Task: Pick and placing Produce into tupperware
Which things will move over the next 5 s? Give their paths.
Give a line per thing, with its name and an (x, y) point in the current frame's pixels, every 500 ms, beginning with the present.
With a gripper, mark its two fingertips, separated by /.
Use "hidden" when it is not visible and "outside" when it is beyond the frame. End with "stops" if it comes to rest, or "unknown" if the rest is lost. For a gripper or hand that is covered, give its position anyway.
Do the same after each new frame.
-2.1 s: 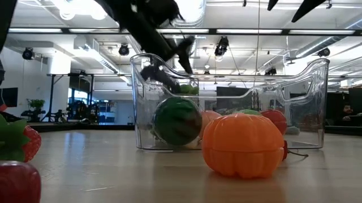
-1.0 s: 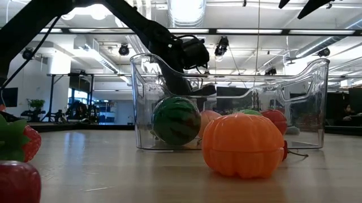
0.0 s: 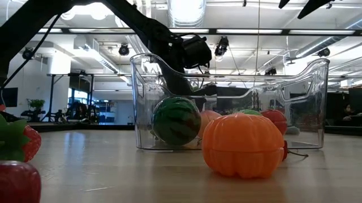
robot's left gripper: (187, 124)/(197, 121) (187, 125)/(197, 121) (183, 129)/(194, 126) (191, 131)/(201, 127) (194, 130)/(204, 126) (196, 129)/(202, 127) (197, 127)/(203, 125) (201, 115)/(203, 115) (195, 118)/(206, 114) (196, 120)/(203, 117) (197, 124)/(204, 122)

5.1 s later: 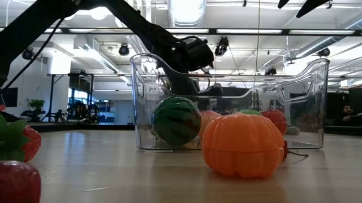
robot's left gripper: (197, 124)/(204, 122) (197, 125)/(203, 123) (194, 128)/(200, 126) (193, 131)/(200, 129) (190, 131)/(197, 129) (186, 131)/(193, 129) (186, 130)/(191, 130) (193, 123)/(195, 122) (205, 57)/(207, 55) outside (203, 29)/(220, 4)
robot's right gripper: (279, 9)/(297, 17) (279, 9)/(297, 17) (279, 9)/(297, 17) (279, 9)/(297, 17) (280, 9)/(297, 18) (279, 11)/(297, 18) (279, 10)/(297, 18) (279, 10)/(297, 18) (279, 11)/(296, 18) (279, 23)/(296, 29) (288, 32)/(303, 38)

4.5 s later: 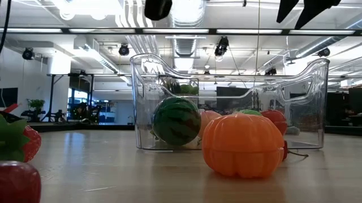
small dark red cherry: hidden hidden hidden hidden hidden hidden hidden hidden hidden (341, 44) (295, 27)
robot's left gripper: outside (203, 29)/(220, 4) outside outside outside outside outside outside outside outside outside
robot's right gripper: (279, 23)/(296, 29) (288, 32)/(303, 38) outside outside outside outside outside outside outside outside (286, 9)/(289, 18)

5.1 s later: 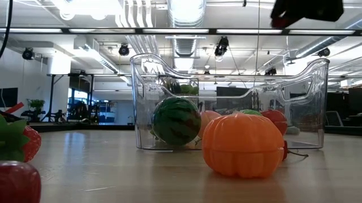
large toy strawberry: (14, 141) (14, 141) (14, 141) (14, 141) (14, 141) (14, 141) (13, 142) (40, 117) (110, 55) (173, 24) (188, 103)
robot's left gripper: outside outside outside outside (1, 107)/(4, 90) (5, 127)/(37, 113) outside/(33, 147) (4, 159)/(27, 152) (121, 49)/(132, 36) (180, 27)/(190, 16) (174, 42)/(198, 15)
robot's right gripper: (276, 19)/(281, 28) (274, 15)/(285, 33) (309, 14)/(317, 31) (304, 25)/(313, 39) (307, 31)/(316, 44) (308, 33)/(317, 46) (308, 34)/(317, 46) (308, 34)/(317, 46) (309, 34)/(318, 46) (311, 35)/(320, 47) outside

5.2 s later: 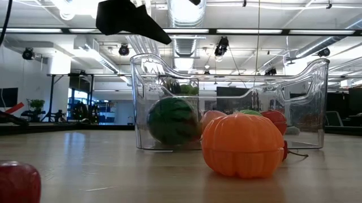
pink toy peach: (215, 126) (215, 126) (215, 126) (215, 126) (215, 126) (215, 126) (215, 126) (215, 126) (212, 126) (209, 126) (206, 127)
red toy tomato: (272, 123) (272, 123) (272, 123) (272, 123) (272, 123) (272, 123) (272, 123) (272, 123) (276, 124) (281, 125) (286, 126)
robot's left gripper: (170, 40)/(194, 7) (167, 40)/(191, 4) (169, 37)/(193, 1) (172, 32)/outside (173, 29)/outside (176, 26)/outside (176, 26)/outside (176, 26)/outside (175, 27)/outside (156, 17)/outside (157, 15)/outside
robot's right gripper: outside outside outside outside outside outside outside outside outside/(309, 17) (243, 21)/(255, 45) (244, 42)/(261, 61)

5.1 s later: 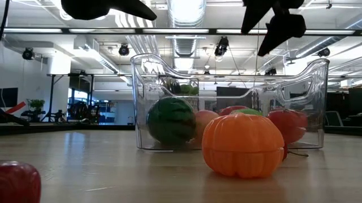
green toy vegetable: (246, 124) (251, 125) (254, 125) stops
small red berry: hidden hidden hidden hidden hidden hidden hidden hidden hidden (10, 127) (82, 86)
robot's left gripper: (155, 14)/outside (170, 18)/outside (139, 43)/(152, 21) (61, 91)/(63, 81) (10, 99)/outside outside outside outside outside outside (107, 83)/(105, 84)
robot's right gripper: (245, 36)/(260, 56) outside/(267, 25) (278, 41)/(292, 57) (261, 61)/(273, 76) (241, 57)/(256, 72) (235, 53)/(252, 70) (231, 50)/(248, 68) stops

